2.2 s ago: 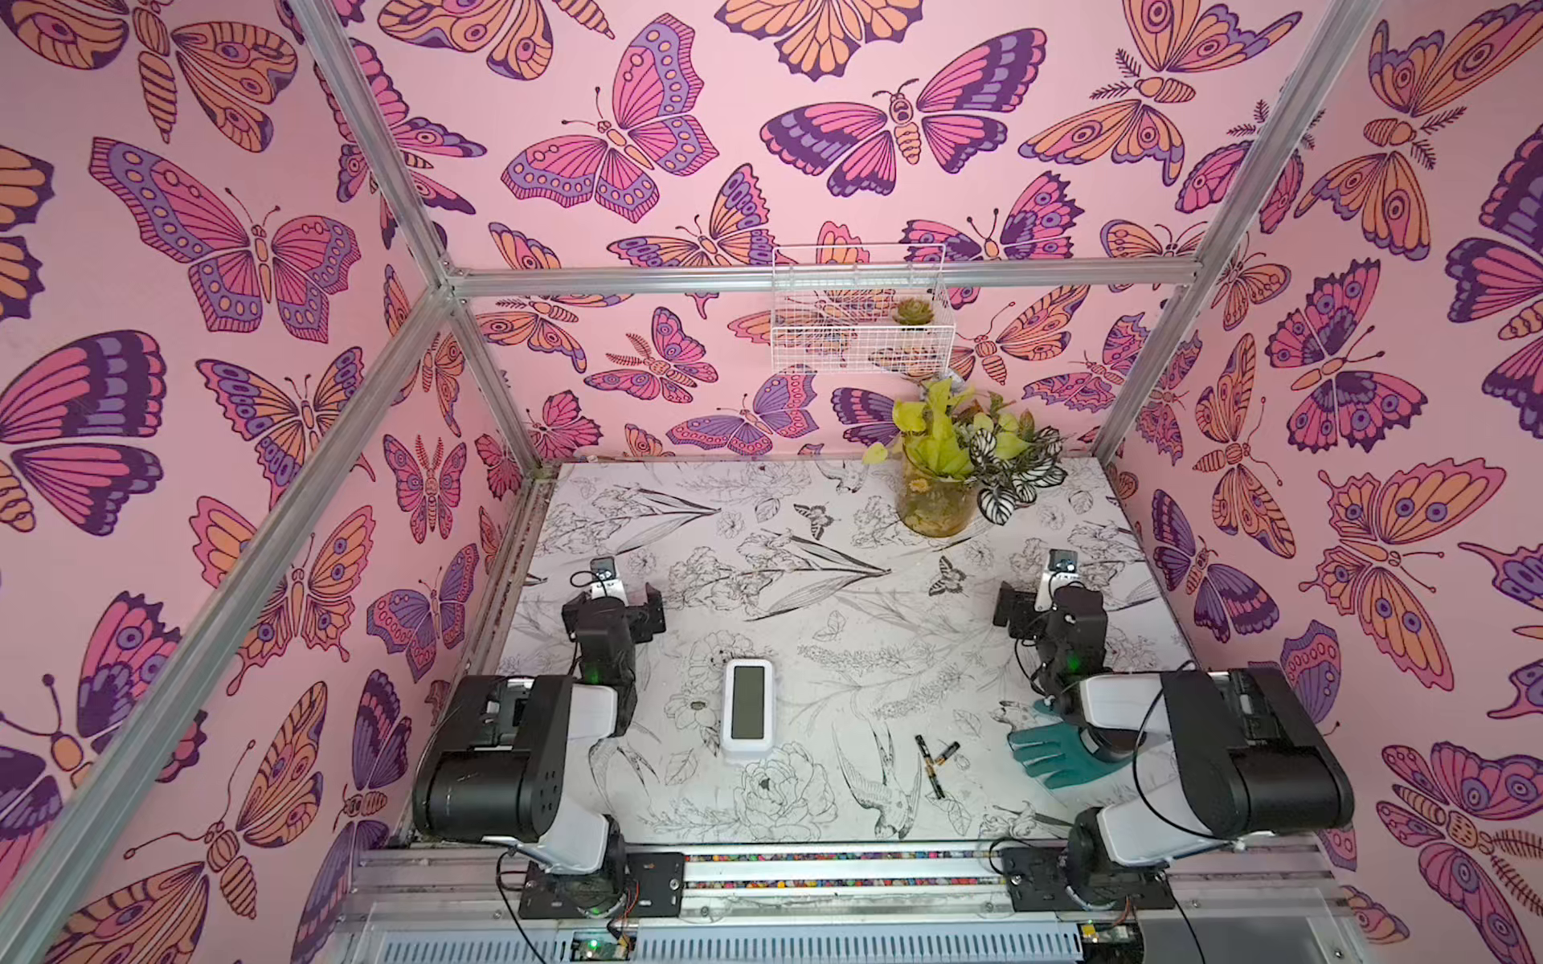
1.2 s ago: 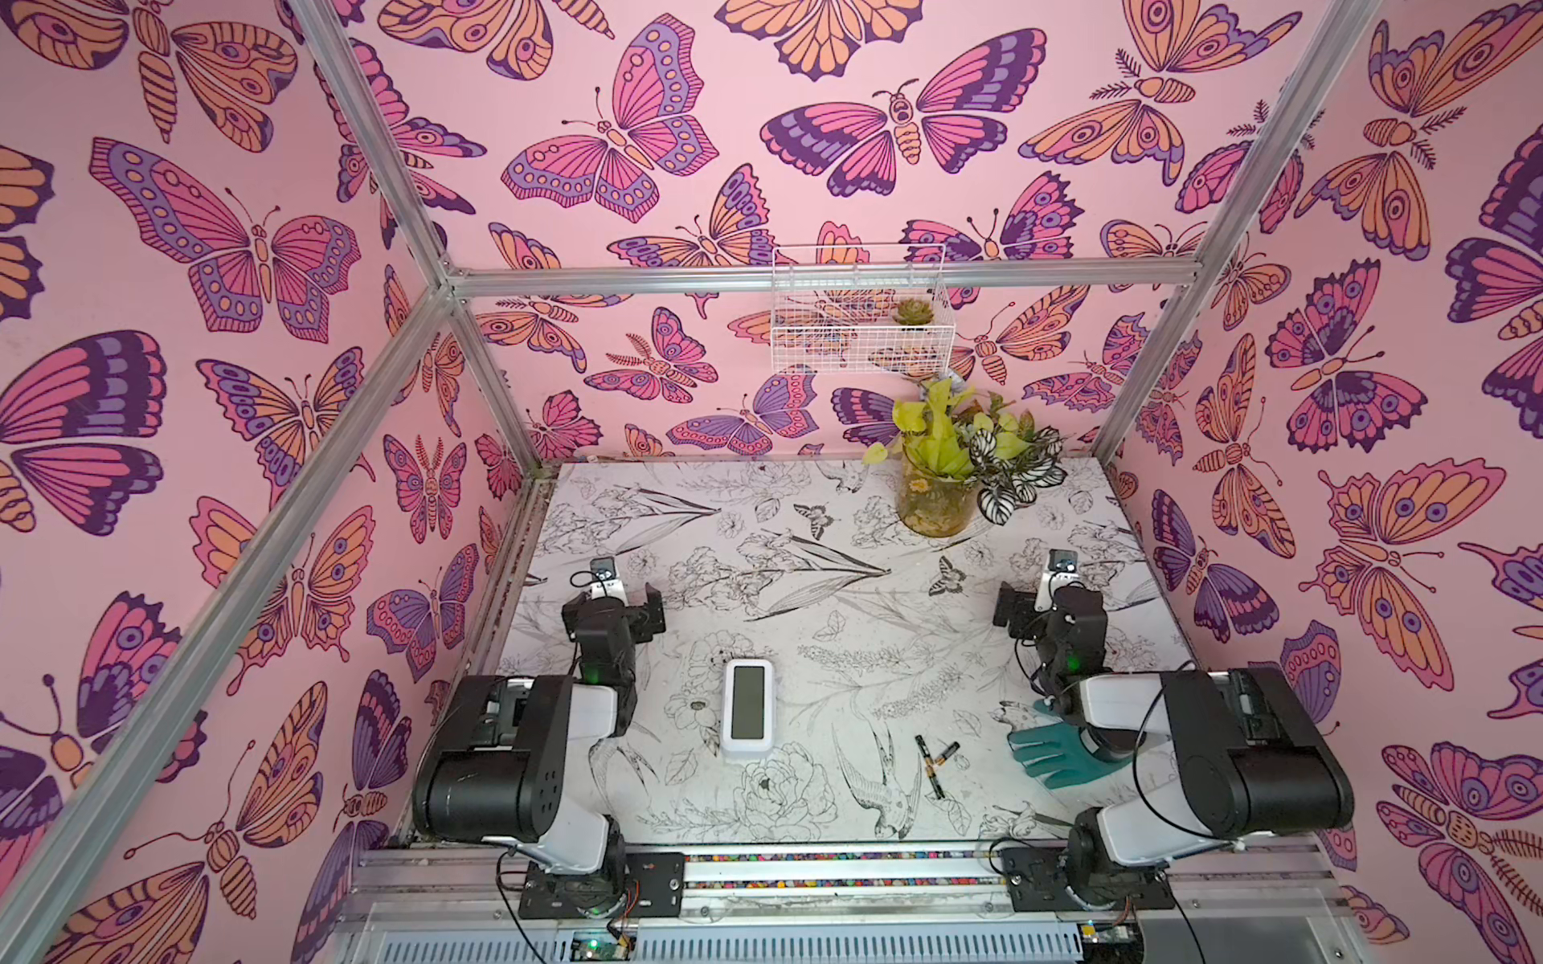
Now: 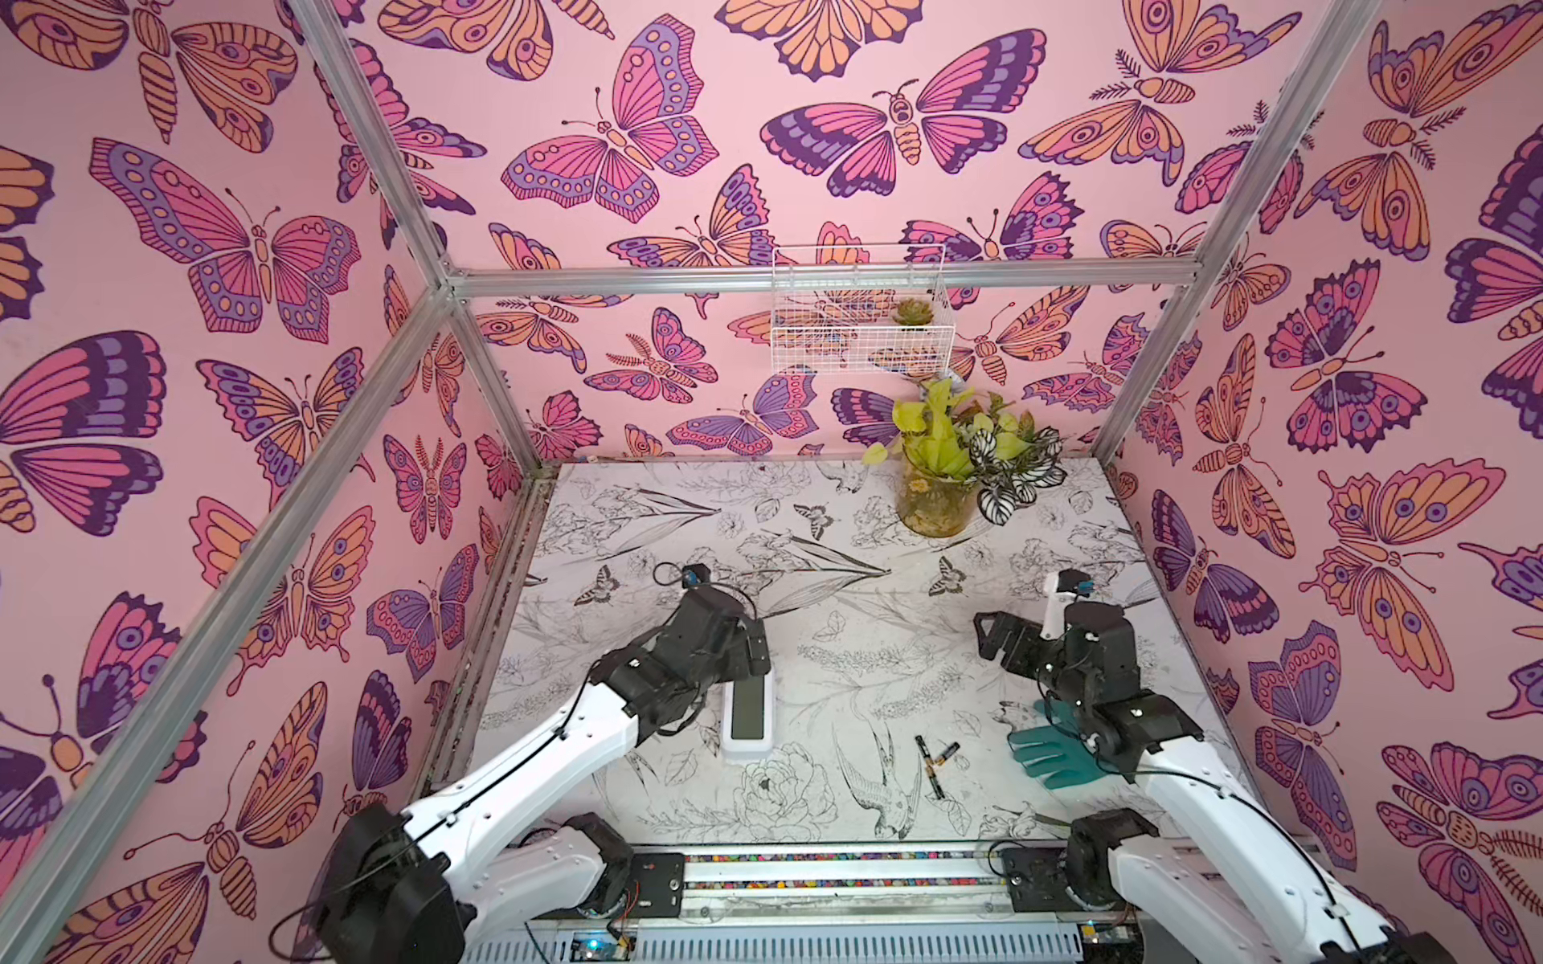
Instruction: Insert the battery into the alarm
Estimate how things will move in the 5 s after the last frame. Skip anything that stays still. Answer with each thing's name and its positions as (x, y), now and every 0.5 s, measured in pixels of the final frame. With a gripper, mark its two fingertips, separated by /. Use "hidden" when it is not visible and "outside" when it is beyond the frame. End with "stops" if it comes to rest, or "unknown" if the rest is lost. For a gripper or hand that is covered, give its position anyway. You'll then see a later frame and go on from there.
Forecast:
white digital alarm clock: (750, 706) (750, 706) (752, 706) (759, 703) (785, 682) (821, 654) (825, 649) (820, 644) (825, 646) (843, 655) (863, 673)
robot's left gripper: (698, 643)/(761, 633) (712, 698)/(777, 698) (723, 700)/(784, 699) (731, 698)/(782, 697) (759, 674)/(805, 660) (803, 651)/(837, 628) (808, 656)/(839, 630) (802, 650)/(831, 623) (807, 653)/(834, 625) (777, 665)/(814, 629) (713, 698)/(753, 657)
robot's right gripper: (976, 614)/(1026, 631) (940, 640)/(991, 645) (939, 639)/(989, 645) (936, 640)/(986, 645) (911, 656)/(950, 647) (832, 707)/(875, 676) (826, 686)/(854, 672) (824, 679)/(848, 668) (818, 674)/(843, 665) (842, 680)/(869, 669) (854, 673)/(882, 662)

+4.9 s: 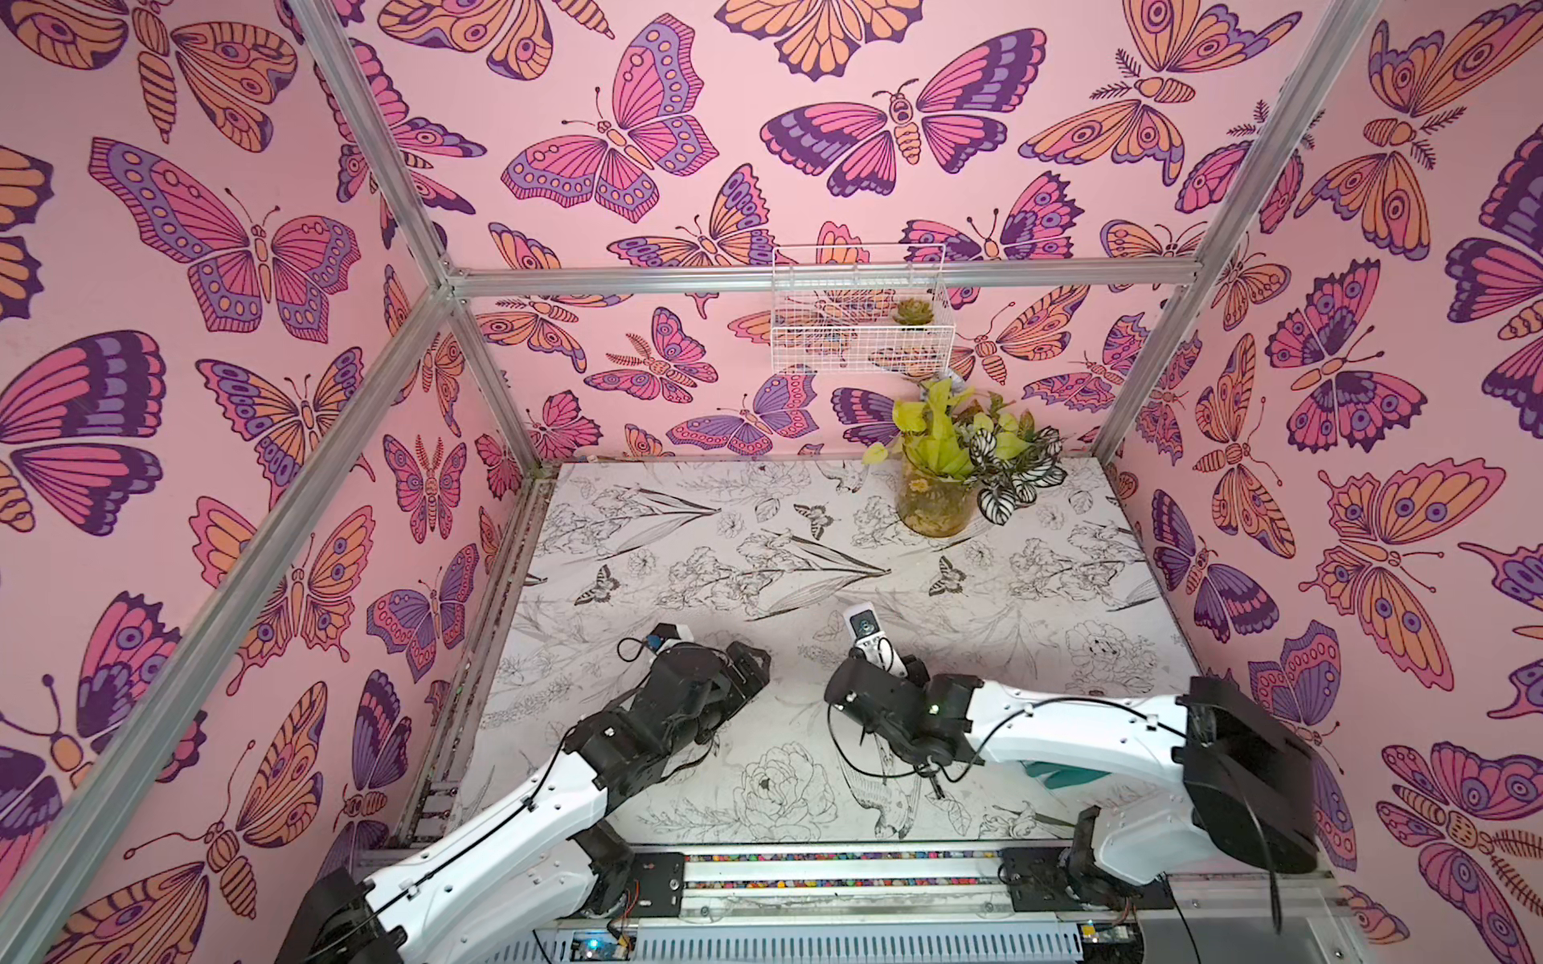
white digital alarm clock: (873, 675) (837, 668) (828, 673) (819, 679) (813, 684) (808, 689) (808, 693) (820, 699) stops
robot's left gripper: (726, 695)/(766, 654) (688, 711)/(728, 666) (678, 714)/(718, 668) (713, 707)/(748, 676) (761, 677)/(787, 657) (779, 672)/(805, 653) (783, 677)/(809, 658) (784, 700)/(809, 685) stops
robot's right gripper: (864, 676)/(892, 665) (829, 696)/(855, 681) (796, 728)/(837, 701) (823, 680)/(853, 671) (855, 675)/(864, 675) (828, 717)/(837, 716) (835, 698)/(863, 698) (830, 685)/(860, 690) (827, 688)/(851, 693) stops

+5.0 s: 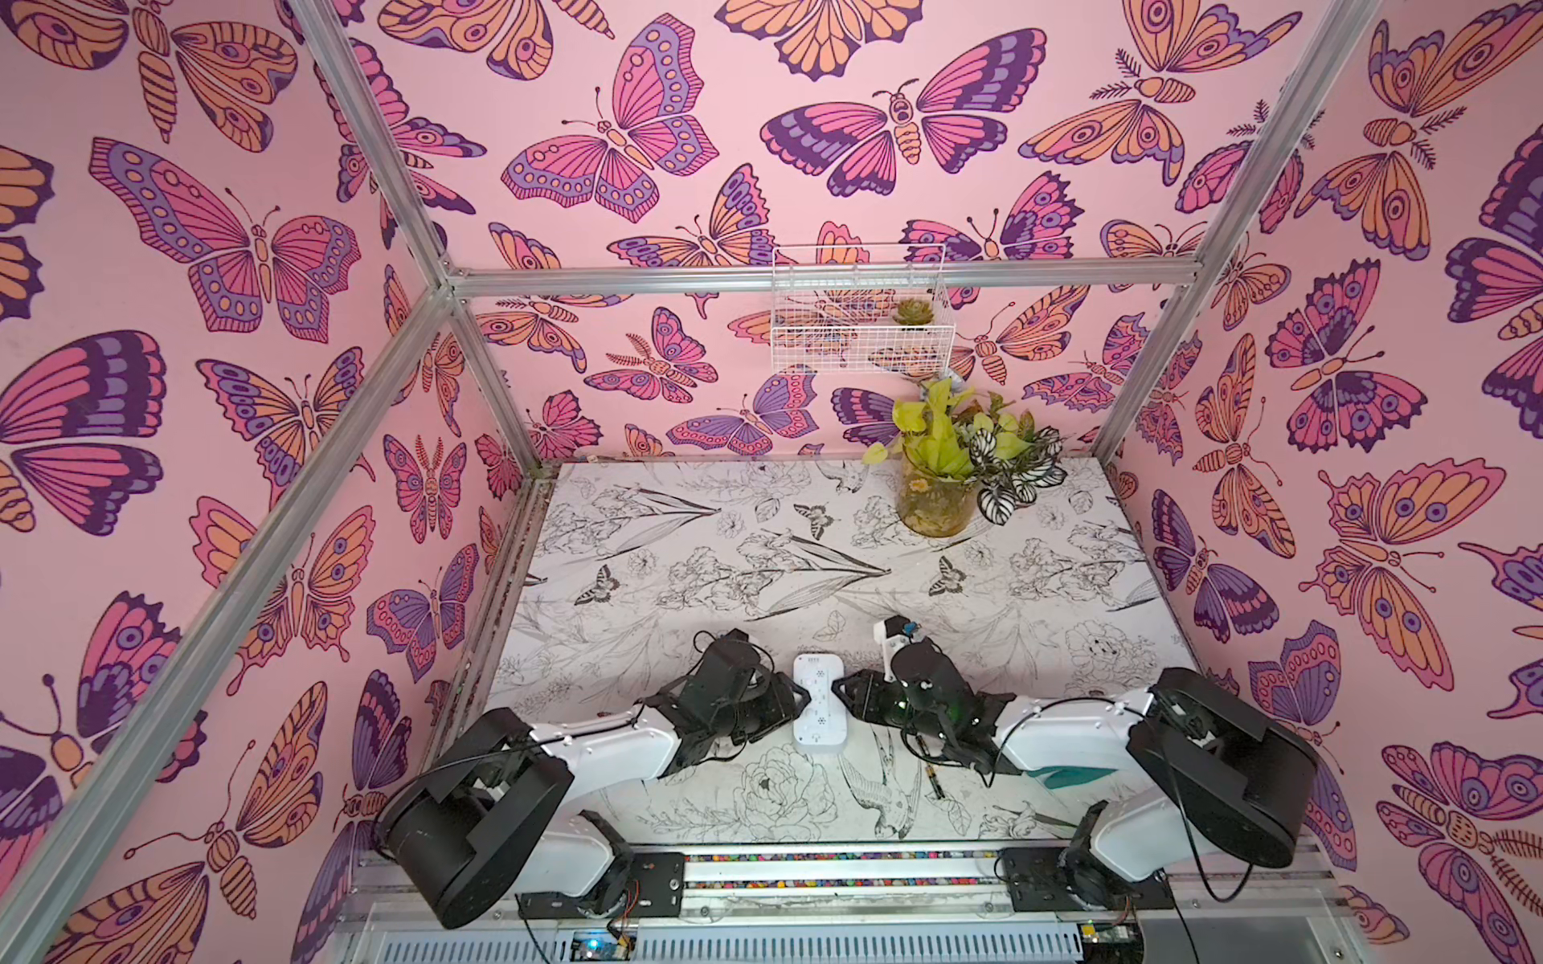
white battery cover: (837, 694) (837, 694) (835, 693) (833, 692) (832, 692) (835, 692) (858, 686) (895, 676) (920, 672) stops
robot's right gripper: (831, 687)/(841, 690) (828, 697)/(848, 703) (826, 699)/(844, 705) (826, 692)/(839, 697) (825, 689)/(834, 692) (830, 691)/(836, 693) (834, 690)/(835, 690) (861, 671)/(862, 671) (916, 662)/(917, 662) (923, 667)/(943, 677) (941, 714)/(957, 719)

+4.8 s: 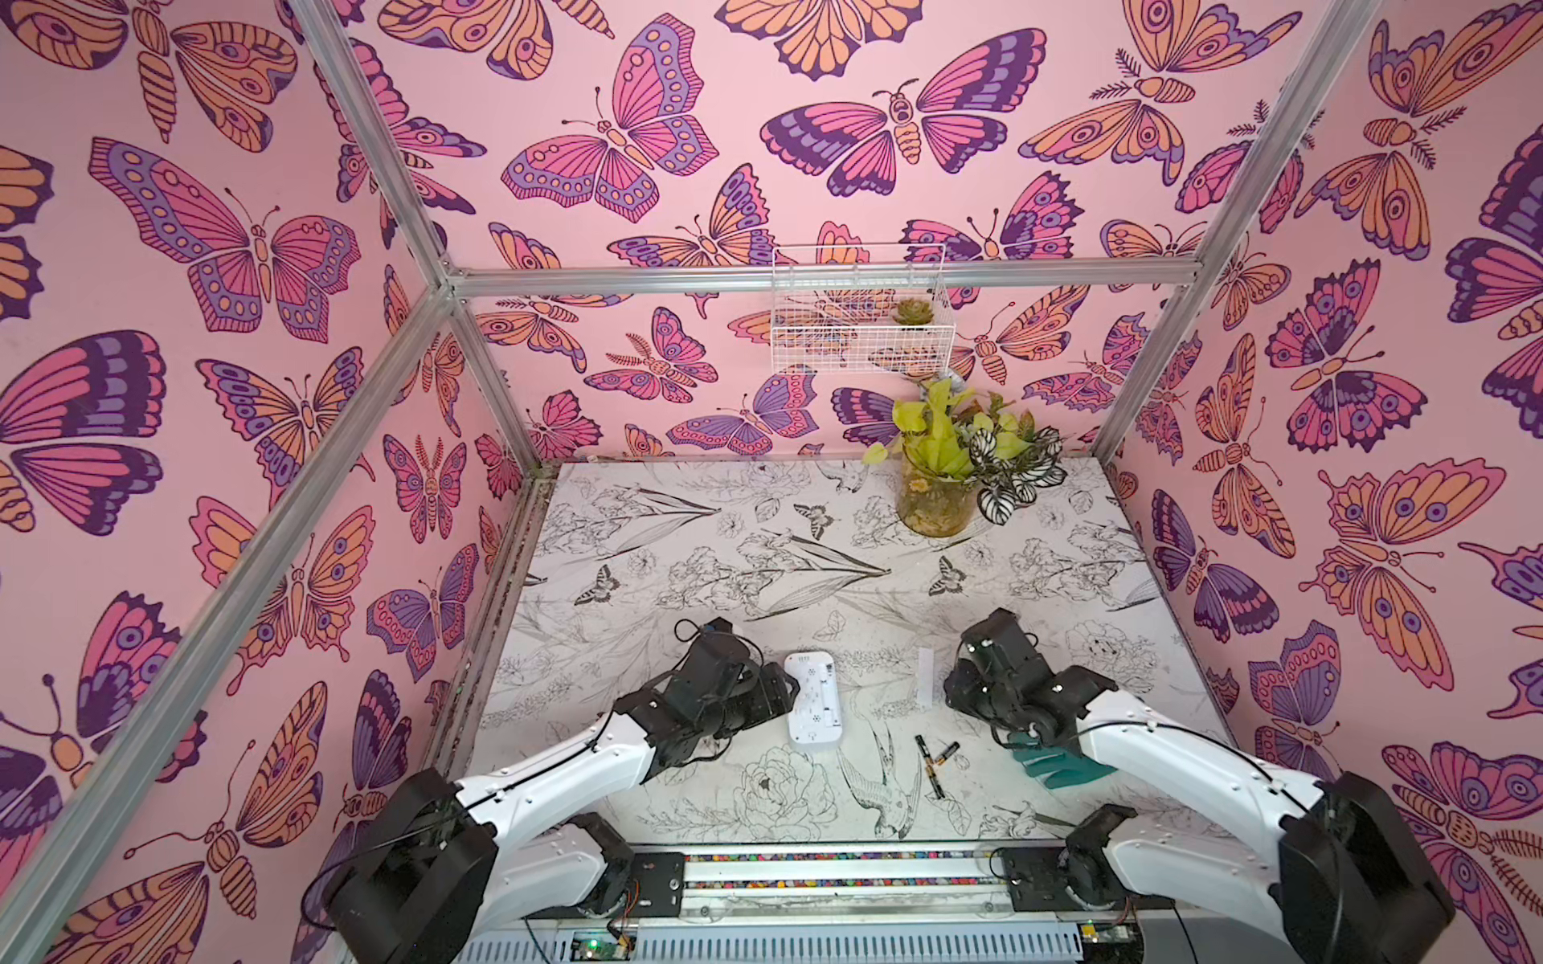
robot's right gripper: (942, 683)/(961, 690) (946, 734)/(962, 741) (935, 745)/(950, 751) (936, 747)/(949, 753) (938, 751)/(950, 756) (939, 737)/(945, 739) (885, 696)/(890, 695) (836, 699)/(841, 698) (827, 684)/(832, 684) stops

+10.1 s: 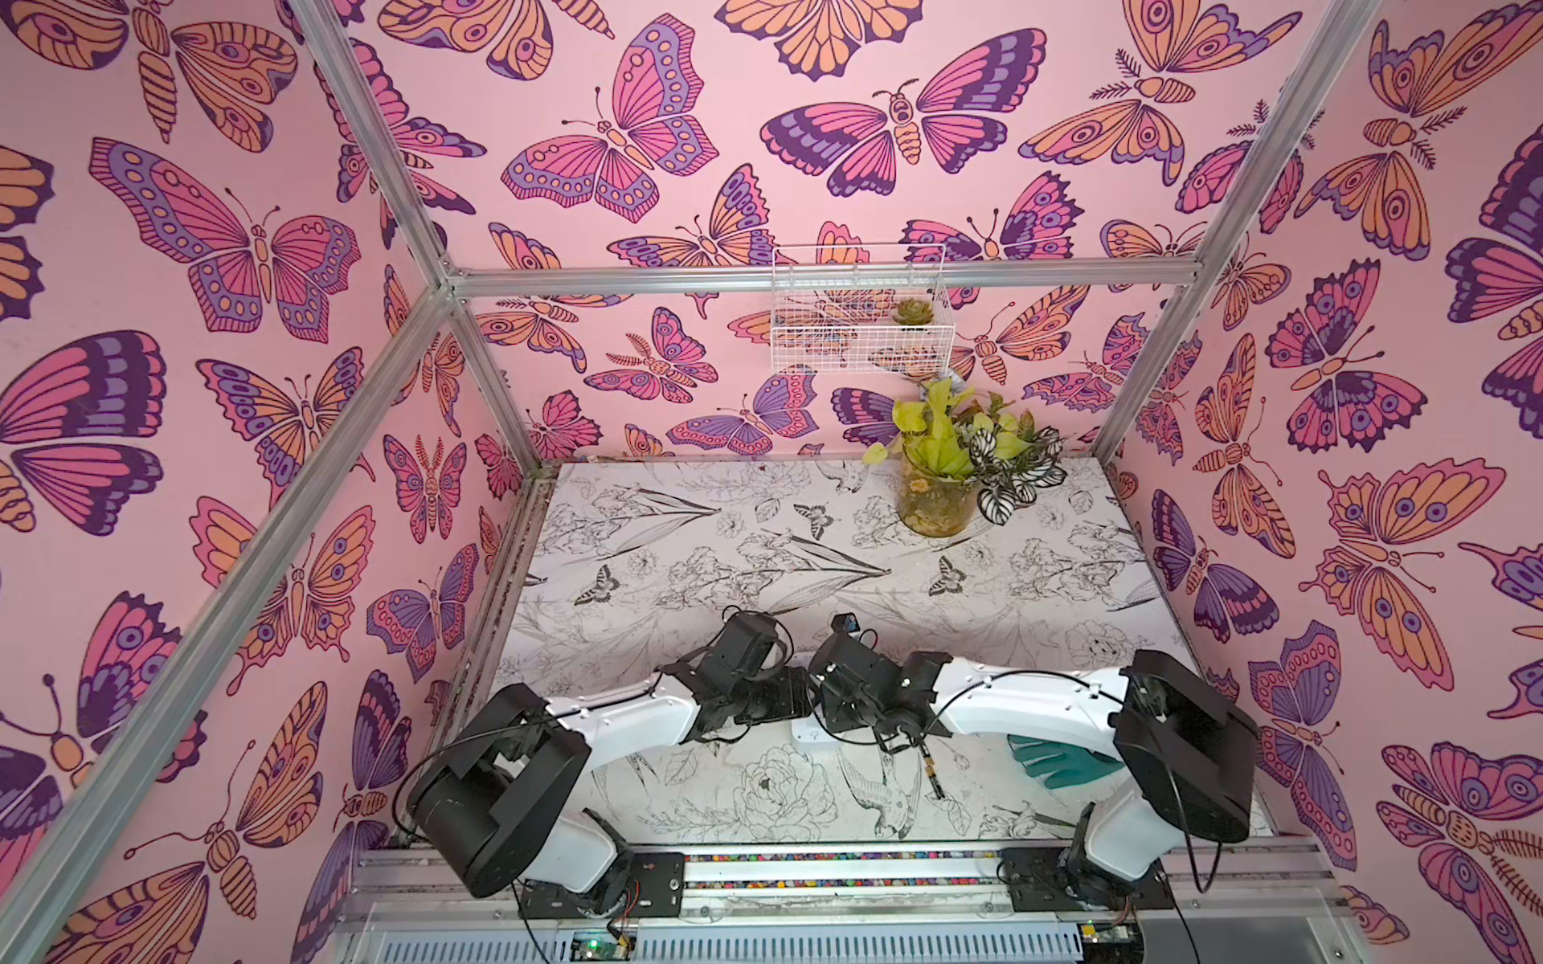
robot's right gripper: (831, 699)/(839, 698) (832, 697)/(843, 695) (842, 693)/(866, 690) (917, 746)/(936, 743) (925, 776)/(940, 773) (923, 781)/(934, 779) (916, 782)/(922, 780) (859, 712)/(864, 711) (827, 679)/(833, 678) stops

